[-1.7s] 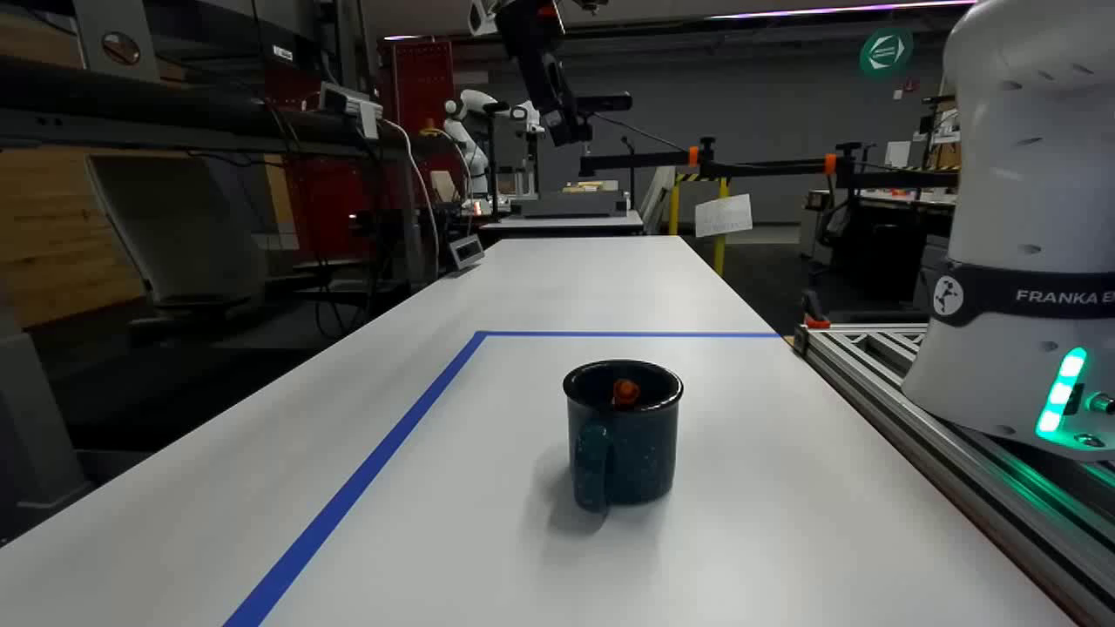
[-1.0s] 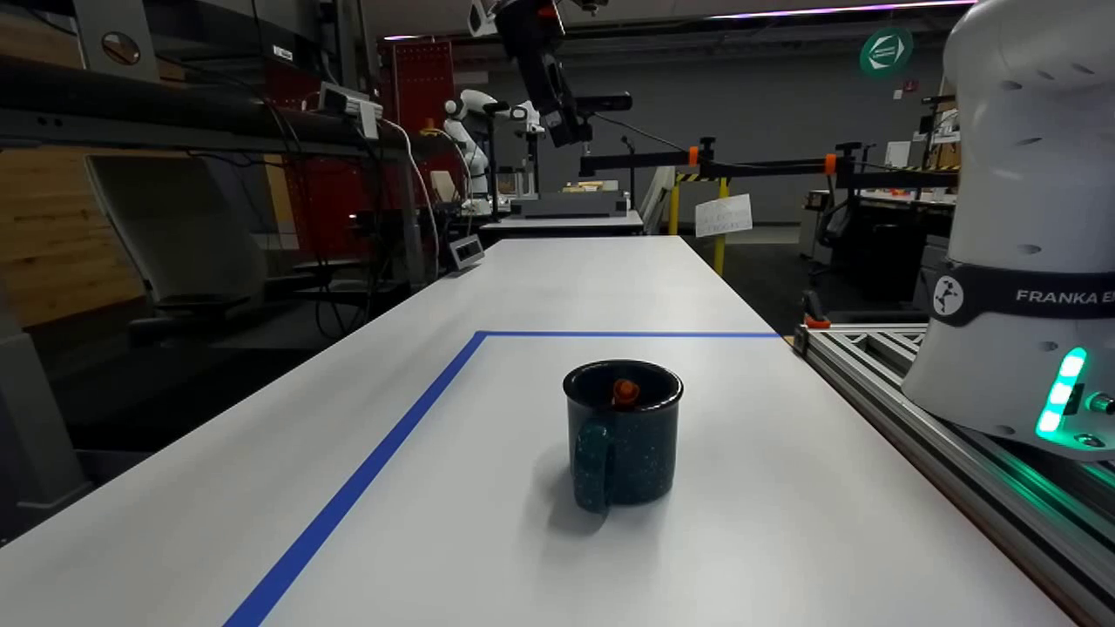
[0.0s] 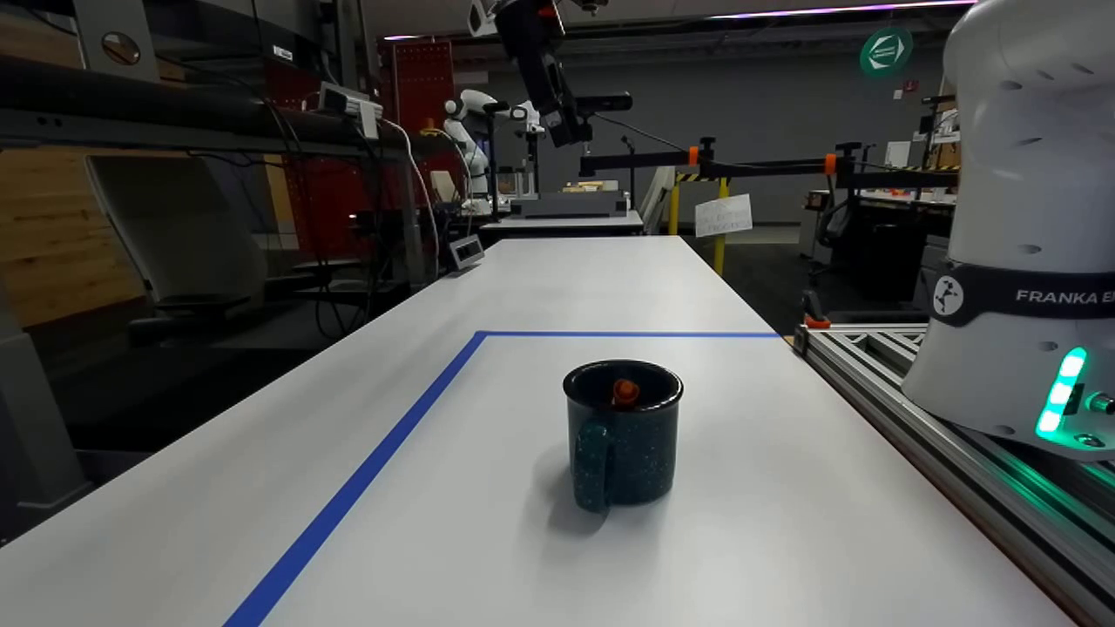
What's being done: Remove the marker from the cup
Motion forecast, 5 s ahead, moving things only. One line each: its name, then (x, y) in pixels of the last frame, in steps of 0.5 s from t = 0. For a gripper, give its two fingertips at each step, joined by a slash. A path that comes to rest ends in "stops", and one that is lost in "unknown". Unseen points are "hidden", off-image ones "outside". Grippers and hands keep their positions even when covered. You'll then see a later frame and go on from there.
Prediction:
gripper: (576, 141)/(566, 145) (544, 146)/(520, 131) (507, 128)/(471, 87) (507, 129)/(472, 87) (505, 137)/(464, 91) (509, 190)/(437, 128) (556, 240)/(471, 189) (628, 275)/(540, 242) (636, 288)/(546, 270) (674, 307)/(579, 309) (669, 341)/(583, 346)

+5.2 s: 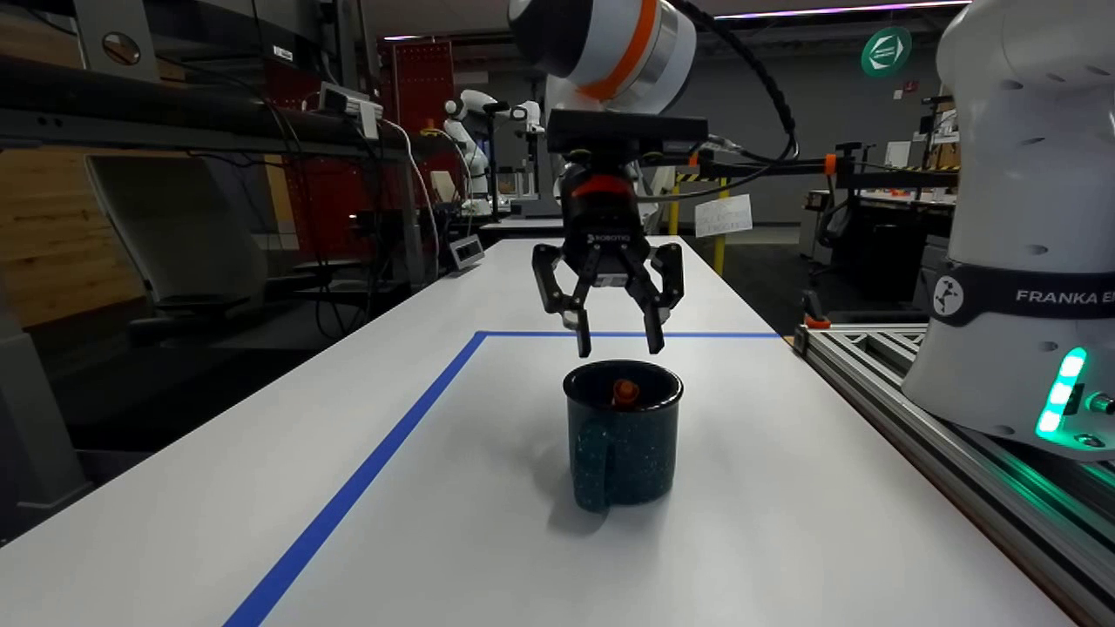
marker with red-orange cap: (622, 425) (622, 425) (622, 425) (622, 425) (621, 427) (610, 414) (597, 356) (596, 273) (621, 293) (641, 360) (634, 380)
gripper: (659, 351)/(591, 355) (649, 362)/(612, 364) (657, 371)/(605, 374) (649, 386)/(598, 389) (640, 398)/(585, 400) (623, 413)/(595, 414) (614, 339)/(592, 339) (605, 239)/(585, 235) (636, 288)/(618, 287) (658, 354)/(642, 356) (632, 369)/(617, 370)

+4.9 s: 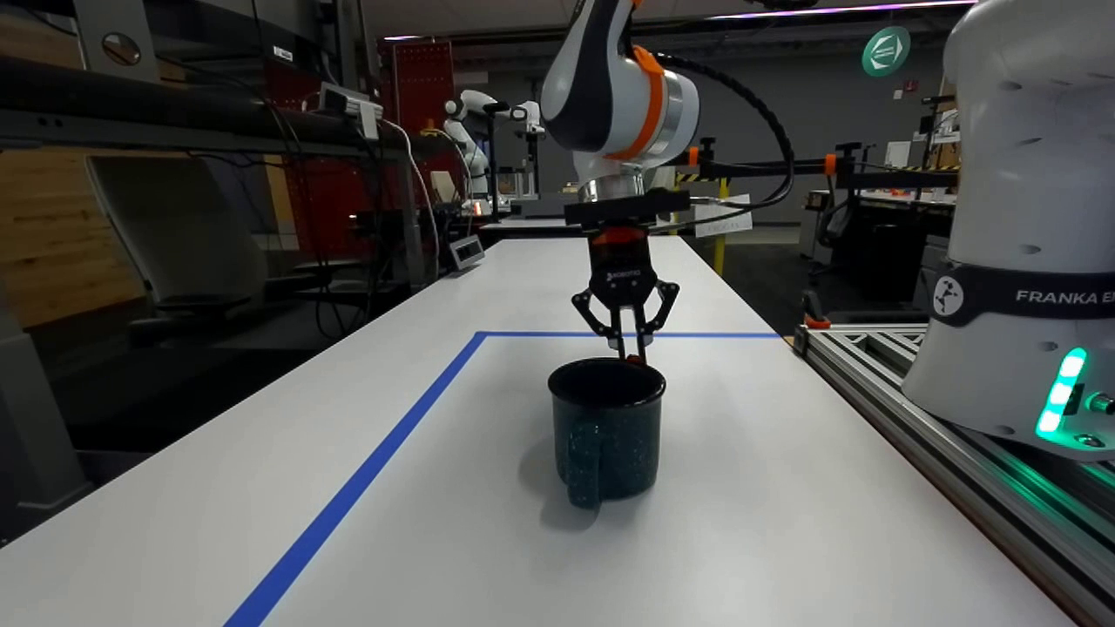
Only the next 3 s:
marker with red-orange cap: (634, 380) hidden hidden (545, 401) (521, 402) (497, 403) (479, 404)
gripper: (642, 367)/(627, 368) (613, 377)/(598, 378) (633, 364)/(579, 365) (713, 275)/(662, 294) (718, 207)/(691, 237) stops

